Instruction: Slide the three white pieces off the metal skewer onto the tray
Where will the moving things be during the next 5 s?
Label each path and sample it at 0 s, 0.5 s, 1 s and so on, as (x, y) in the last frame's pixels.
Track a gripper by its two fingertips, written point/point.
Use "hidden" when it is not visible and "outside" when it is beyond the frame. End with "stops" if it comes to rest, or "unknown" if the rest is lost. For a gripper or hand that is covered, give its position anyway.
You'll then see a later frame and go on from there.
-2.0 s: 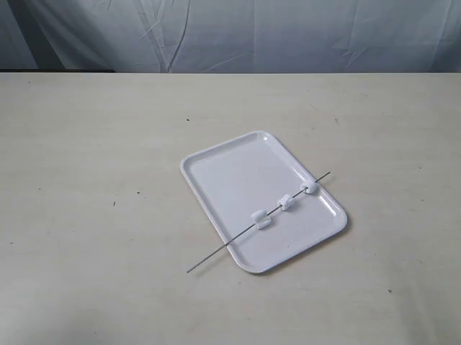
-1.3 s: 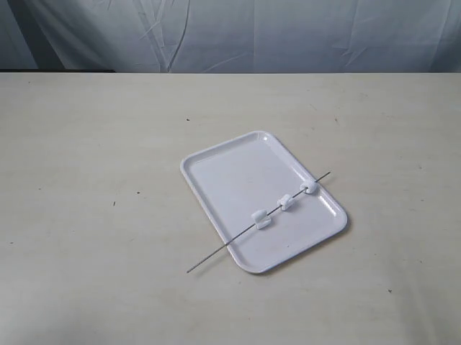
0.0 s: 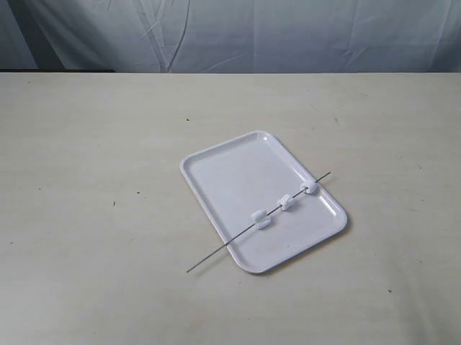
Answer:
metal skewer: (259, 222) (259, 222) (259, 222) (259, 222) (259, 222) (259, 222) (259, 222) (258, 223) (255, 218) (265, 175) (262, 174)
white marshmallow piece: (309, 187) (309, 187) (309, 187) (309, 187) (309, 187) (309, 187) (309, 187) (309, 188) (310, 182) (321, 124) (309, 113)
white marshmallow piece: (286, 202) (286, 202) (286, 202) (286, 202) (286, 202) (286, 202) (286, 202) (285, 203) (285, 198) (296, 146) (288, 139)
white marshmallow piece: (261, 219) (261, 219) (261, 219) (261, 219) (261, 219) (261, 219) (261, 219) (260, 220) (259, 215) (270, 168) (268, 165)
robot's left gripper: outside outside (48, 115)/(48, 115) (189, 180)/(189, 180) (245, 192)/(253, 198) (238, 217)/(249, 227) (247, 233)/(258, 243) (247, 241)/(250, 245) (241, 245)/(241, 246) (255, 198)/(256, 198) (250, 205)/(251, 205)
robot's right gripper: outside outside outside outside outside outside outside outside outside (430, 65)/(459, 90) (332, 90)/(350, 117)

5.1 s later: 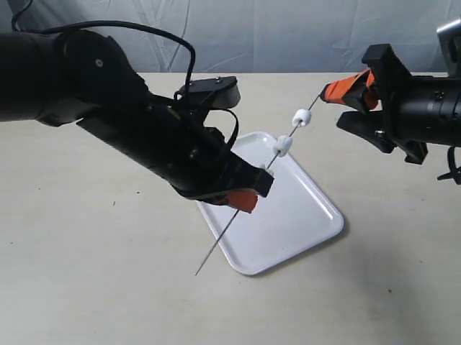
metal skewer: (259, 181) (267, 165) (269, 170) (264, 178) (252, 182) (240, 186) (236, 180) (241, 165) (288, 106) (256, 137) (244, 149)
white marshmallow piece: (302, 118) (306, 91) (310, 94) (300, 98) (293, 95) (285, 92) (283, 84) (286, 69) (349, 33) (303, 42) (287, 46)
white marshmallow piece: (282, 145) (289, 123) (292, 128) (286, 132) (276, 134) (266, 136) (261, 131) (263, 117) (309, 79) (275, 98) (261, 106)
white marshmallow piece: (264, 172) (273, 156) (275, 160) (270, 165) (259, 167) (249, 170) (244, 164) (247, 150) (284, 107) (255, 133) (244, 144)
robot's left gripper: (254, 204)/(256, 204) (267, 188)/(268, 189) (269, 193)/(271, 193) (269, 204)/(271, 204) (264, 206)/(266, 206) (232, 228)/(234, 228) (223, 236)/(225, 236) (219, 246)/(221, 246) (177, 342)/(177, 343) (196, 201)/(199, 202) (194, 207)/(222, 212)
robot's right gripper: (318, 92)/(335, 121) (295, 91)/(310, 119) (298, 93)/(306, 108) (294, 99)/(297, 103) (293, 92)/(295, 96) (280, 91)/(282, 94) (284, 90)/(286, 93) (288, 68)/(290, 71) (345, 35)/(347, 37) (298, 48)/(299, 50) (282, 52)/(283, 54)

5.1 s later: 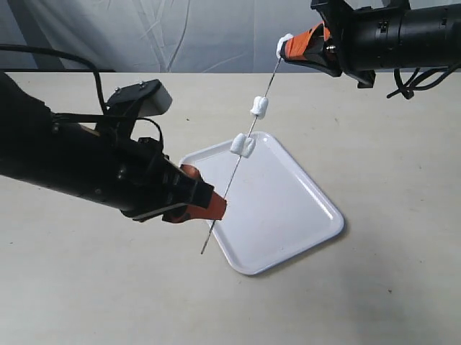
metal skewer: (243, 150) (231, 150) (226, 154) (236, 155) (247, 154) (249, 155) (248, 179) (236, 224) (224, 199) (227, 164) (233, 156)
white marshmallow piece: (285, 46) (276, 42) (266, 43) (268, 39) (276, 36) (275, 38) (274, 34) hidden hidden (272, 185) (272, 185)
white marshmallow piece: (259, 107) (247, 107) (241, 108) (249, 104) (261, 99) (262, 97) (263, 120) (255, 169) (238, 153) (233, 119) (237, 111)
white marshmallow piece: (243, 145) (228, 147) (224, 149) (235, 147) (248, 144) (250, 141) (250, 165) (238, 213) (224, 192) (225, 159) (231, 151)
robot's left gripper: (199, 205)/(226, 210) (203, 190)/(222, 194) (217, 200)/(219, 201) (230, 202)/(231, 202) (248, 199)/(249, 199) (252, 199)/(253, 199) (246, 213)/(248, 212) (228, 341)/(229, 341) (218, 242)/(220, 242) (226, 220)/(228, 220) (235, 209)/(237, 209)
robot's right gripper: (281, 52)/(283, 54) (269, 47)/(270, 49) (267, 51)/(268, 53) (262, 33)/(272, 52) (263, 36)/(272, 53) (264, 31)/(267, 36) (263, 36)/(266, 40) (292, 19)/(295, 22) (266, 118)/(287, 131) (236, 100)/(251, 120) (210, 117)/(223, 130)

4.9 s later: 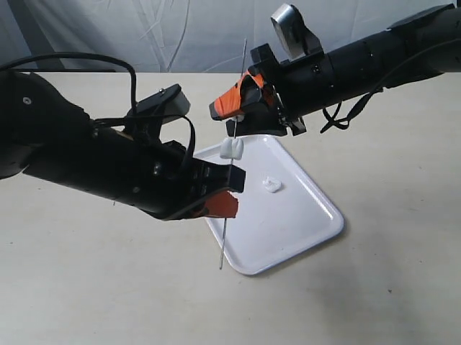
metal skewer: (233, 154) (233, 164) (236, 190) (237, 219) (214, 179) (214, 178) (220, 193) (202, 194) (219, 151) (235, 118) (238, 114)
white marshmallow piece: (237, 110) (238, 113) (249, 103) (265, 117) (229, 84) (225, 83) (236, 87) (232, 145) (232, 149) stops
white marshmallow piece: (231, 149) (232, 156) (236, 179) (239, 204) (214, 171) (214, 170) (220, 182) (202, 184) (219, 141) (233, 110) hidden
robot's left gripper: (235, 209)/(237, 209) (236, 213)/(237, 213) (238, 247)/(239, 247) (233, 275)/(235, 275) (213, 228)/(215, 228) (216, 230)/(218, 230) (221, 247)/(223, 247) (202, 251)/(204, 252) (234, 182)/(236, 181) (246, 162)/(247, 162) (249, 162)/(250, 161)
robot's right gripper: (208, 114)/(225, 132) (215, 120)/(224, 128) (224, 109)/(234, 116) (231, 79)/(242, 86) (248, 99)/(267, 114) (206, 109)/(220, 117) (217, 93)/(231, 100) (237, 94)/(252, 99) (230, 111)/(244, 119) (227, 108)/(242, 117) (226, 110)/(241, 119)

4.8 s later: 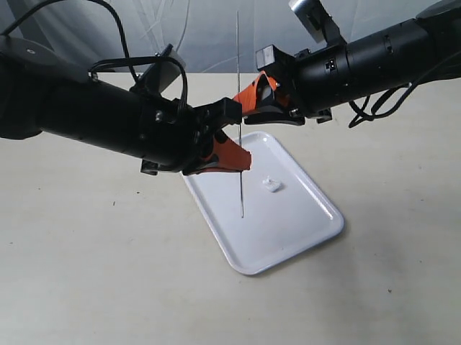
metal skewer: (240, 114) (236, 113) (241, 118) (239, 126) (241, 180) (225, 231) (201, 177) (175, 97) (191, 134) (206, 171) (230, 189)
white marshmallow piece: hidden (236, 105) hidden hidden (243, 101) (262, 75) (257, 128) (245, 202) stops
robot's left gripper: (250, 163)/(251, 162) (248, 162)/(249, 162) (251, 166)/(252, 166) (251, 173)/(252, 172) (249, 233)/(251, 232) (222, 323)/(224, 324) (205, 243)/(207, 243) (188, 154)/(189, 154) (201, 201)/(202, 201) (237, 212)/(238, 211) (238, 229)/(247, 218)
robot's right gripper: (226, 109)/(241, 119) (230, 112)/(238, 117) (228, 111)/(240, 118) (232, 112)/(237, 115) (240, 106)/(244, 108) (262, 57)/(267, 59) (251, 123)/(275, 126) (294, 101)/(318, 101) (336, 57)/(367, 54) outside outside

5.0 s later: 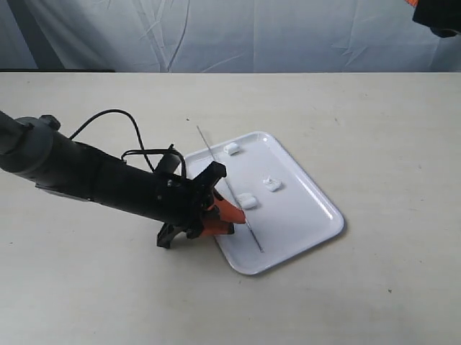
metal skewer: (230, 189) (241, 183) stops
white marshmallow piece: (247, 201) (257, 198) stops
robot's left gripper: (238, 229)/(247, 218) (239, 188)/(239, 187) (122, 118)/(122, 118) (55, 54)/(55, 54) (43, 45)/(43, 46) outside outside outside outside outside outside

